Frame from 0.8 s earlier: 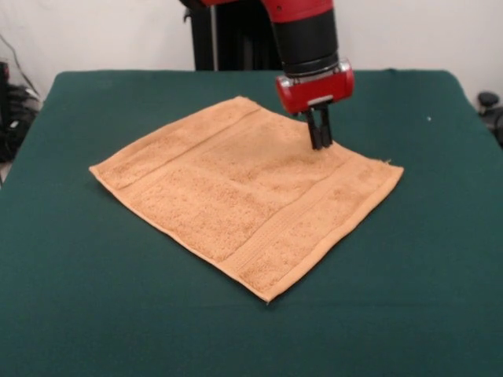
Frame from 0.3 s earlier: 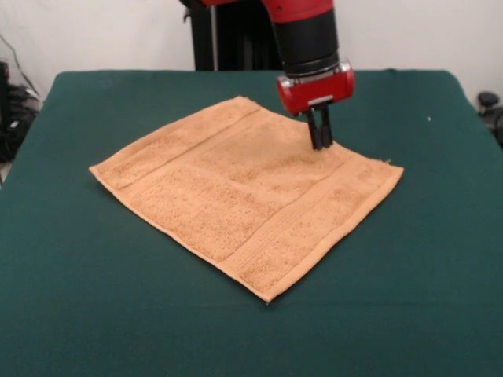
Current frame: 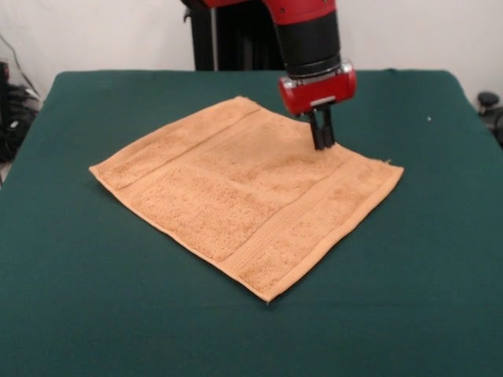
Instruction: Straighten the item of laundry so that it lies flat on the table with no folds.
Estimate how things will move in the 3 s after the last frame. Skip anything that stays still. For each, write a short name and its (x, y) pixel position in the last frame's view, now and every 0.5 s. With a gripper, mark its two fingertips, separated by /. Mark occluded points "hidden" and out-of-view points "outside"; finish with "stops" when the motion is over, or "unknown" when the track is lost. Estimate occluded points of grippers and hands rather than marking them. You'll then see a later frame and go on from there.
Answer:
gripper: (328, 145)/(328, 145) (335, 151)/(335, 151) (332, 153)/(332, 153) (316, 154)/(316, 154) (311, 154)/(311, 154) (313, 152)/(313, 152) (307, 150)/(307, 150)

